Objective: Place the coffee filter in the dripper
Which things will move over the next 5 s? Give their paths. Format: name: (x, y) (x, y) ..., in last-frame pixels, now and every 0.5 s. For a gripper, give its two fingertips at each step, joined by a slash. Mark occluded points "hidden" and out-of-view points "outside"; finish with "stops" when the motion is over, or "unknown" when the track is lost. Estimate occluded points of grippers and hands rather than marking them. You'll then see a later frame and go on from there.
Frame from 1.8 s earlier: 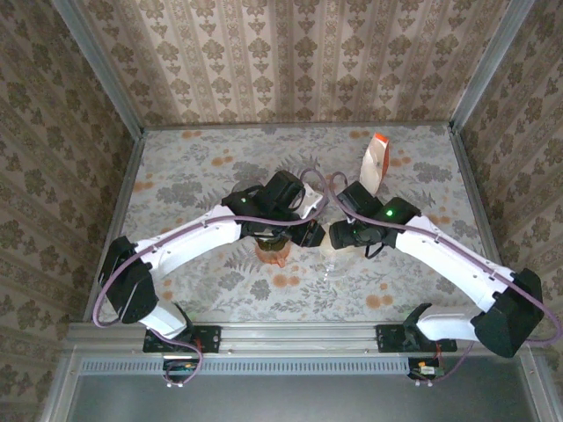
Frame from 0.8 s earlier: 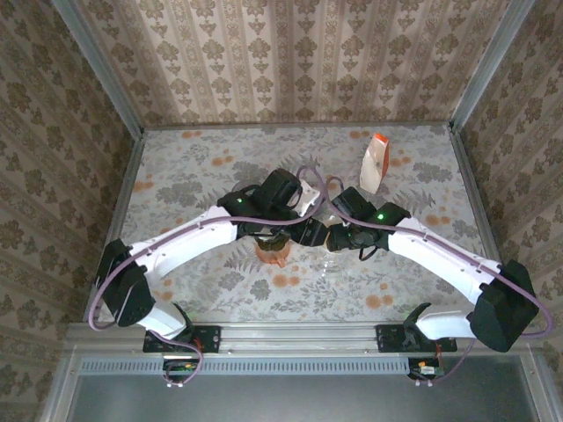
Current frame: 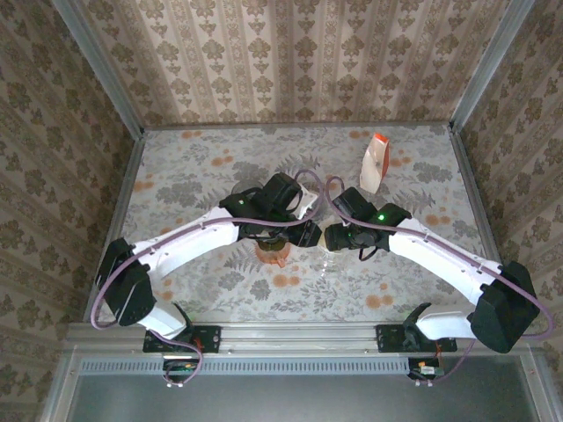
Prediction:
robot's left gripper: (313, 236)/(319, 239) (314, 237)/(319, 239) (314, 236)/(319, 239) (314, 237)/(319, 239) (312, 235)/(320, 239) (307, 229)/(320, 235) (298, 213)/(317, 222) (264, 187)/(282, 189) (250, 200)/(269, 200) (239, 204)/(262, 203) (233, 208)/(254, 205)
robot's right gripper: (332, 240)/(355, 236) (334, 237)/(358, 234) (347, 232)/(368, 229) (355, 230)/(363, 229) (354, 231)/(362, 229) (346, 231)/(371, 226) (344, 224)/(371, 219) (347, 218)/(375, 215) (330, 197)/(357, 196) (313, 189)/(342, 190) (302, 189)/(329, 192)

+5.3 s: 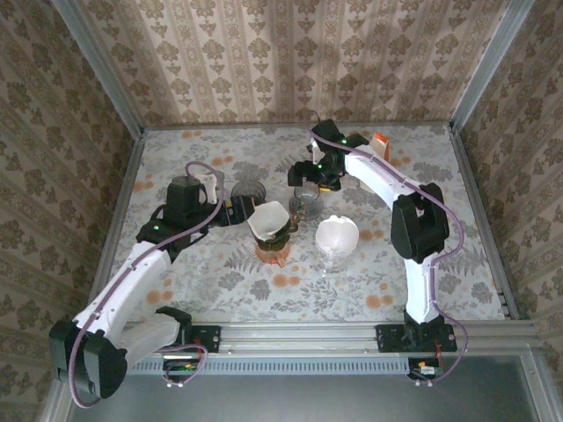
grey glass carafe: (306, 201) (304, 201) (302, 201) (302, 201) (303, 200) (304, 199) (304, 197) (305, 196) (306, 194) (308, 192) (308, 179)
robot's right gripper: (293, 185)/(318, 188) (290, 185)/(315, 186) (299, 195)/(325, 193) (294, 206)/(320, 201) (306, 202)/(331, 197) (309, 200)/(330, 195) (303, 203)/(325, 197) (309, 202)/(322, 199) (307, 203)/(320, 200) (312, 201)/(316, 200) (314, 186)/(318, 185)

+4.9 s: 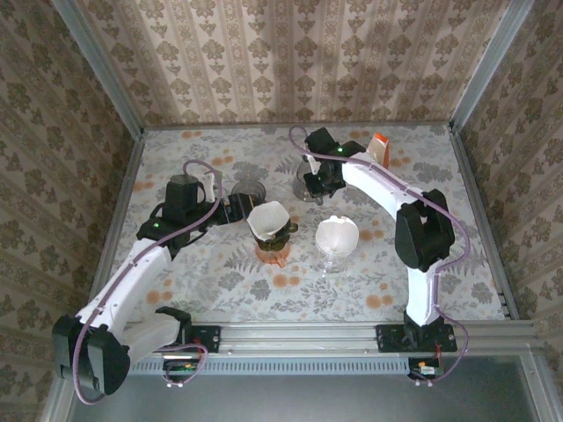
white paper filter: (337, 236) (337, 236) (337, 236) (337, 236) (338, 234) (341, 232) (351, 222) (368, 209) (380, 203) stops
clear dripper and carafe: (335, 249) (335, 249) (335, 249) (335, 249) (337, 247) (339, 245) (349, 236) (365, 224) (377, 217) stops
grey glass carafe: (309, 182) (306, 166) (304, 190) (301, 250) (302, 279) (307, 280) (316, 272) (328, 258) (331, 254) (320, 264) (319, 264)
robot's left gripper: (231, 207)/(250, 202) (226, 205)/(247, 200) (218, 203)/(242, 197) (203, 195)/(228, 191) (202, 199)/(226, 195) (202, 201)/(227, 197) stops
robot's right gripper: (314, 192)/(318, 190) (320, 164)/(324, 163) (320, 208)/(324, 206) (312, 272)/(315, 269) (312, 296)/(316, 294) (316, 291)/(320, 289) (325, 285)/(329, 283) (333, 267)/(337, 266) (345, 261)/(348, 260) (329, 277)/(332, 276) (322, 274)/(332, 270)

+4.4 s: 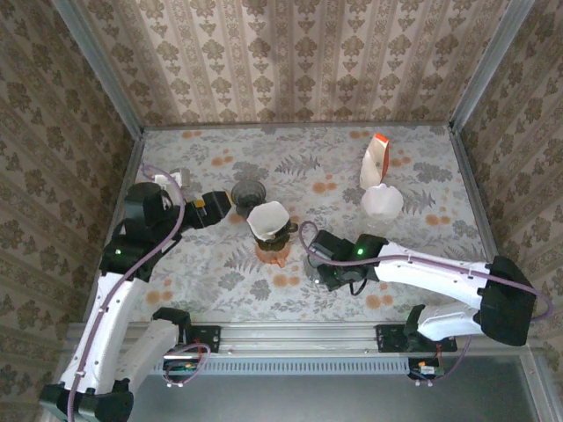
smoky grey dripper: (248, 198) (248, 198) (248, 198) (248, 198) (248, 198) (248, 197) (243, 196) (231, 192) (218, 185) (210, 180) (207, 180)
robot's left gripper: (203, 202)/(228, 197) (203, 205)/(228, 199) (209, 208)/(225, 202) (225, 226)/(239, 220) (234, 220)/(248, 216) (237, 219)/(251, 216) (238, 213)/(242, 213) (222, 207)/(226, 207) (212, 198)/(216, 198) (203, 203)/(207, 202) (202, 203)/(206, 202)
robot's right gripper: (329, 275)/(333, 273) (324, 274)/(329, 272) (317, 270)/(339, 261) (320, 252)/(345, 244) (325, 249)/(351, 242) (327, 249)/(352, 243) (328, 250)/(353, 243) (330, 247)/(356, 241) (301, 266)/(319, 256) (277, 297)/(290, 286) (278, 288)/(289, 279)

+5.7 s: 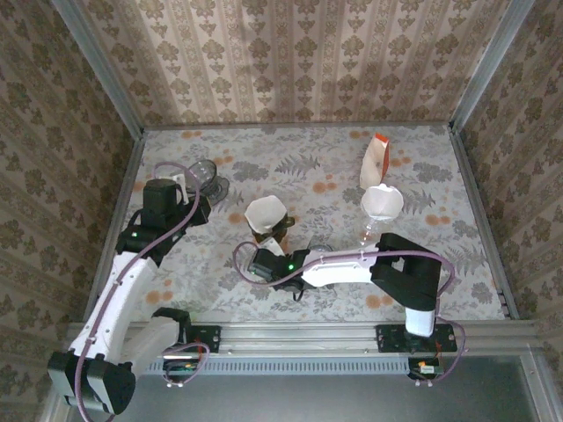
smoky grey dripper: (207, 180) (206, 180) (206, 180) (212, 182) (223, 189) (242, 203) (265, 222) (307, 236) (311, 243) (308, 246) (308, 248)
orange glass carafe: (270, 243) (262, 226) (260, 220) stops
olive dripper with paper filter: (268, 220) (259, 202) (257, 195) stops
robot's left gripper: (202, 203)/(205, 202) (201, 203)/(204, 202) (200, 203)/(204, 202) (203, 205)/(207, 204) (214, 210)/(217, 210) (228, 221)/(231, 221) (249, 241)/(252, 243) (289, 249)/(292, 252) (292, 259)/(295, 262) (288, 260)/(291, 263) (284, 256)/(299, 271)
robot's right gripper: (275, 271)/(284, 264) (267, 251)/(275, 246) (264, 254)/(276, 247) (275, 241)/(296, 231) (316, 256)/(343, 252) (299, 261)/(324, 258) (325, 239)/(352, 238) (349, 232)/(377, 233) (359, 231)/(388, 232) stops

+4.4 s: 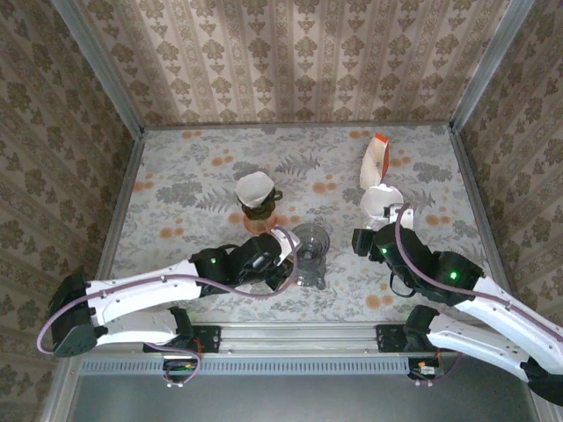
folded white paper filter: (371, 171) (371, 171) (371, 171) (371, 171) (371, 171) (371, 171) (371, 171) (371, 171) (370, 171) (368, 169) (365, 148)
robot's left gripper: (289, 260)/(292, 263) (287, 259)/(297, 269) (270, 240)/(296, 263) (255, 222)/(282, 243) (246, 215)/(276, 233) (239, 221)/(270, 235) (235, 223)/(266, 237) stops
robot's right gripper: (360, 231)/(389, 232) (360, 230)/(390, 232) (360, 230)/(390, 232) (346, 216)/(373, 214) (364, 161)/(384, 166) (364, 144)/(376, 146) (368, 148)/(378, 149) (369, 154)/(378, 154) (368, 161)/(375, 160) (370, 161)/(371, 161) (374, 137)/(375, 137)

